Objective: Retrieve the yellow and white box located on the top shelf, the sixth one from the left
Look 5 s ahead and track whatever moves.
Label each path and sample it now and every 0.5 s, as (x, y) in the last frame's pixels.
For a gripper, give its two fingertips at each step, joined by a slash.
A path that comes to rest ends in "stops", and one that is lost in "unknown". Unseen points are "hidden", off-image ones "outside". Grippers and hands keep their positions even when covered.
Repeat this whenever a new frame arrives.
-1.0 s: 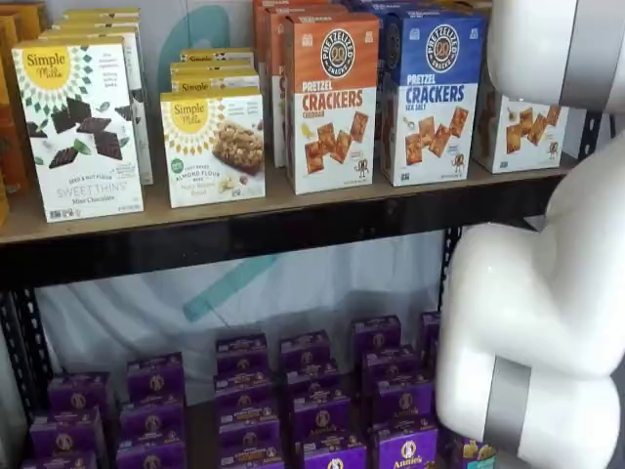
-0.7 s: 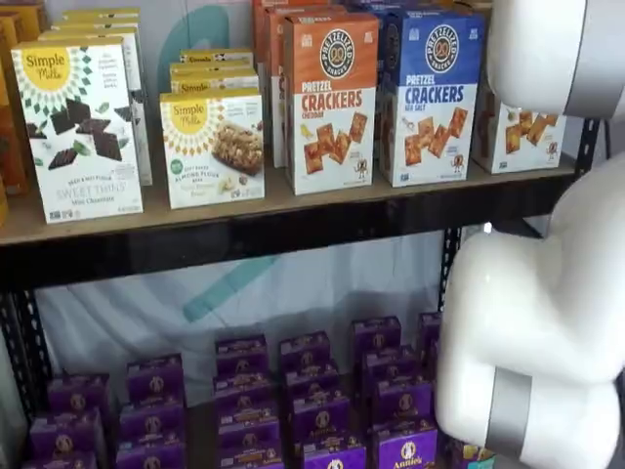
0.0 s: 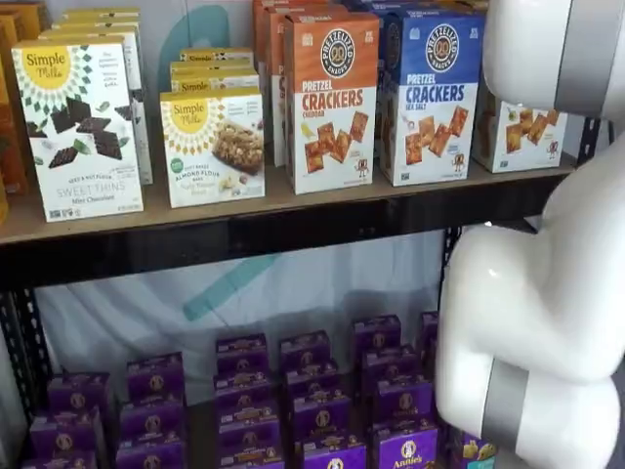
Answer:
robot gripper: (514, 81)/(613, 76) (506, 90)/(607, 85) (508, 86)/(607, 81) (509, 78)/(606, 73) (509, 69)/(604, 65) (509, 63)/(601, 60) (507, 61)/(597, 57) (504, 58)/(594, 54) (502, 57)/(590, 53) (502, 57)/(588, 53) (503, 57)/(585, 53)

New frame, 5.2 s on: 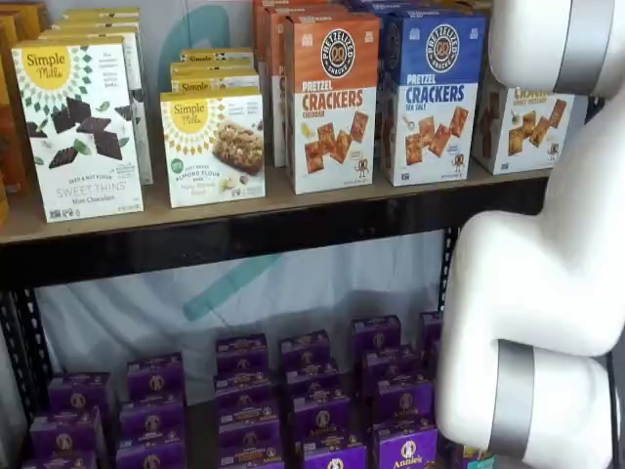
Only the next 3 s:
yellow and white pretzel cracker box: (529, 89) (531, 89) (532, 90) (535, 90) (542, 93) (546, 101) (546, 107)
robot gripper: (504, 57)/(584, 53) (506, 57)/(582, 53) (507, 57)/(580, 53) (509, 57)/(583, 54) (516, 60)/(593, 57) (520, 67)/(601, 64) (520, 73)/(603, 70)

